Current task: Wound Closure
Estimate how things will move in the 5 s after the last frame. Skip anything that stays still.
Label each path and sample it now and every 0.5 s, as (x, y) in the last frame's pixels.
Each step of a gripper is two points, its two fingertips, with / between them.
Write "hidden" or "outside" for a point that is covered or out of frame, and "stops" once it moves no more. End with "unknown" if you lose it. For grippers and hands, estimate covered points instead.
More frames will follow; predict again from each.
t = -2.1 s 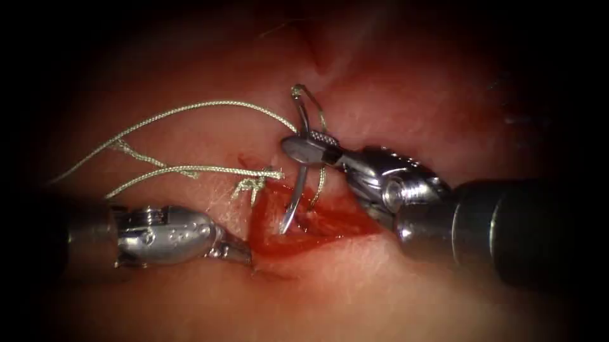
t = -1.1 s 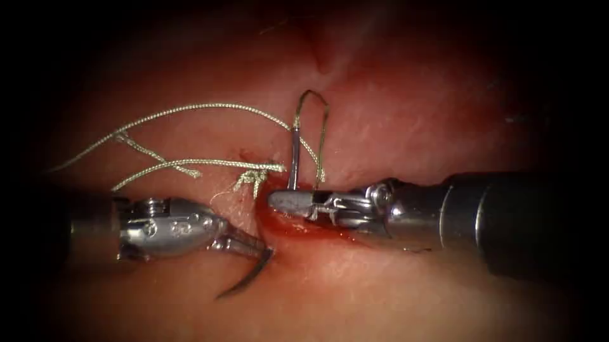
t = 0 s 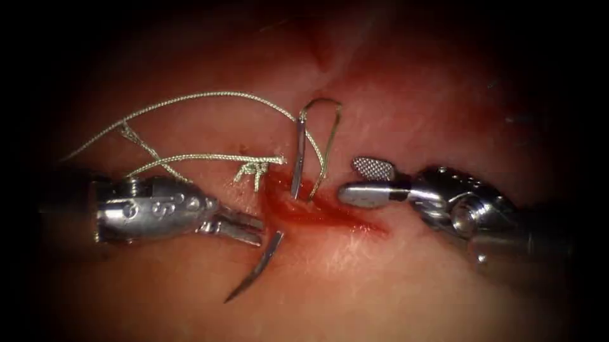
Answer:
curved suture needle: (279, 217) (279, 215) (280, 215) (282, 227) (278, 247) (245, 264) (216, 234) (195, 149) (173, 80) (146, 73) (142, 78)
green braided suture thread: (219, 130) (224, 129) (224, 129) (218, 131) (205, 136) (188, 143) (189, 141) (199, 136) (206, 132) stops
left gripper: (264, 224)/(261, 242) (263, 213)/(237, 269) (278, 227)/(247, 287) (280, 261)/(259, 301) (258, 306)/(248, 321) (218, 341)/(206, 341) (168, 319)/(158, 324) (139, 207)/(127, 237) (108, 114)/(95, 164) (75, 106)/(60, 159) (66, 115)/(51, 170)
right gripper: (353, 163)/(338, 195) (368, 173)/(355, 208) (365, 173)/(354, 211) (370, 169)/(359, 209) (369, 173)/(361, 209) (336, 201)/(334, 216) (315, 217)/(314, 230) (295, 212)/(294, 223) (290, 208)/(286, 225) (325, 206)/(311, 247) (291, 189)/(276, 226)

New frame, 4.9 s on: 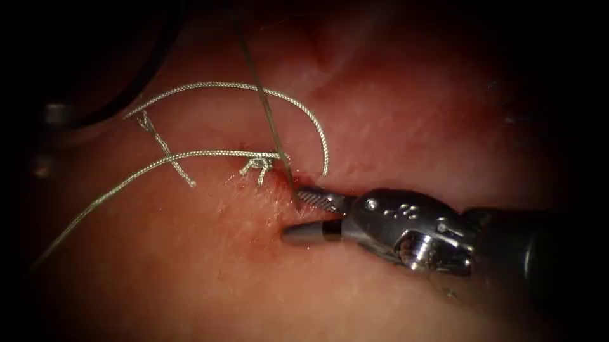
curved suture needle: (141, 77) (150, 79) (179, 80) (200, 80) (176, 68) (152, 55) (155, 57) (167, 61) (121, 76) (71, 128) (66, 160)
green braided suture thread: (205, 132) (214, 139) (261, 148) (317, 139) (322, 118) (327, 97) (323, 119) (312, 174) (347, 184) (323, 155) (321, 155)
left gripper: (65, 113)/(50, 168) (82, 112)/(69, 164) (122, 109)/(114, 153) (146, 111)/(137, 145) (129, 92)/(117, 117) (112, 74)/(98, 89) (111, 75)/(100, 93) (108, 76)/(105, 105) (76, 97)/(67, 120) outside outside
right gripper: (297, 193)/(282, 235) (295, 201)/(285, 222) (318, 231)/(315, 242) outside outside (297, 191)/(275, 253) (269, 194)/(264, 207) outside outside (331, 238)/(313, 308) (286, 245)/(255, 302)

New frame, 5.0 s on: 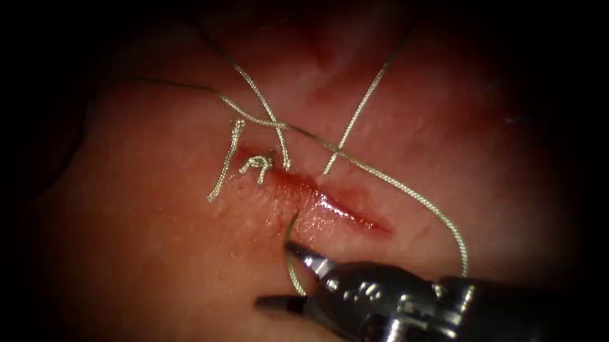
curved suture needle: (66, 160) (84, 172) (135, 182) (198, 167) (220, 133) (232, 113) (228, 114) (226, 116) (229, 118) stops
green braided suture thread: (321, 155) (322, 156) (343, 157) (368, 155) (371, 151) (372, 152) (371, 160) (370, 167) (362, 164) (341, 151) (341, 158)
left gripper: outside outside (70, 222)/(66, 251) (130, 197)/(125, 230) (165, 154)/(161, 187) (185, 129)/(180, 161) (180, 131)/(175, 164) (178, 133)/(172, 166) (182, 135)/(176, 167) (182, 136)/(177, 169) (185, 141)/(180, 174)
right gripper: (286, 245)/(255, 302) (289, 254)/(262, 287) (290, 264)/(280, 274) outside outside (402, 243)/(382, 318) (469, 219)/(470, 301) (476, 201)/(489, 284) (281, 221)/(279, 273) (254, 276)/(255, 290) outside

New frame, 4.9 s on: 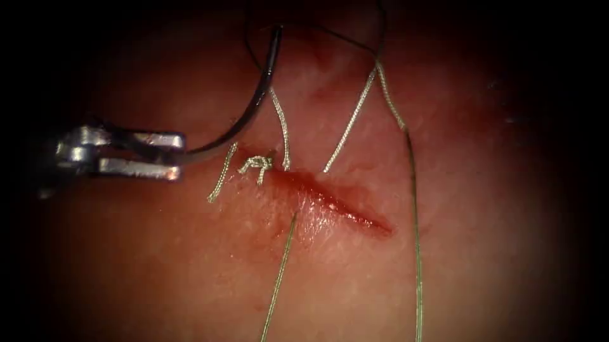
green braided suture thread: (341, 159) (341, 156) (340, 156) (339, 148) (334, 157) (328, 160) (322, 166) (330, 168) (333, 176) (325, 179) (321, 181)
right gripper: outside (316, 274)/(312, 327) (265, 224)/(265, 278) (223, 301)/(223, 316) outside (316, 283)/(311, 326) (238, 223)/(240, 249) (257, 340)/(257, 341) outside outside (238, 228)/(234, 290)

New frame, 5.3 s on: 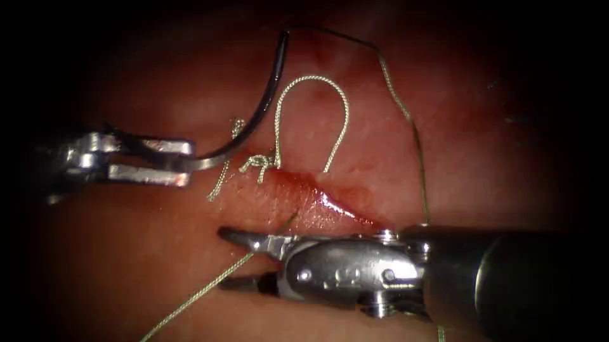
curved suture needle: (241, 127) (235, 120) (230, 112) (225, 105) (232, 113) (234, 117) (244, 115) (259, 111) (306, 111) (419, 116) (430, 115)
green braided suture thread: (321, 181) (321, 186) (321, 190) (321, 194) (322, 194) (321, 194) (324, 194) (330, 194) (340, 198) (356, 212) (355, 216)
left gripper: (192, 147)/(188, 180) (190, 138)/(186, 169) (187, 129)/(184, 159) (185, 120)/(182, 148) (193, 131)/(190, 159) (195, 135)/(192, 164) (207, 132)/(204, 162) (226, 127)/(223, 157) (279, 127)/(276, 158) (406, 139)/(404, 165) (421, 119)/(418, 167)
right gripper: (219, 232)/(218, 284) (259, 196)/(253, 252) (299, 160)/(289, 219) (340, 124)/(324, 187) (316, 107)/(303, 142) (304, 112)/(293, 140) (324, 110)/(314, 133) (361, 93)/(342, 132) (429, 91)/(404, 144) (542, 128)/(523, 181) outside

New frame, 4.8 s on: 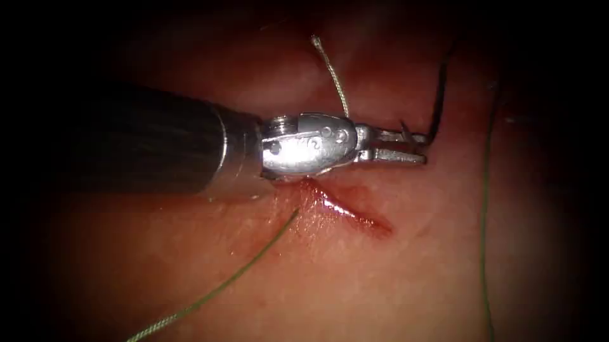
curved suture needle: (434, 112) (423, 119) stops
green braided suture thread: (354, 214) (357, 219) (357, 219) (357, 219) (357, 219) (357, 219) (357, 219) (333, 220) stops
left gripper: (427, 140)/(425, 160) (412, 88)/(408, 179) (369, 37)/(363, 151) (222, 122)/(203, 232) (175, 222)/(145, 302) (180, 257)/(155, 341) (211, 298)/(183, 341) (220, 279)/(214, 296) (246, 270)/(240, 286) (272, 260)/(266, 277) (273, 262)/(267, 279)
right gripper: outside (523, 133)/(498, 189) (510, 133)/(481, 193) (500, 135)/(469, 197) (494, 136)/(462, 198) (493, 139)/(462, 200) (488, 142)/(456, 204) (473, 150)/(440, 217) (380, 181)/(351, 251) (288, 211)/(263, 286) (261, 248)/(253, 279)

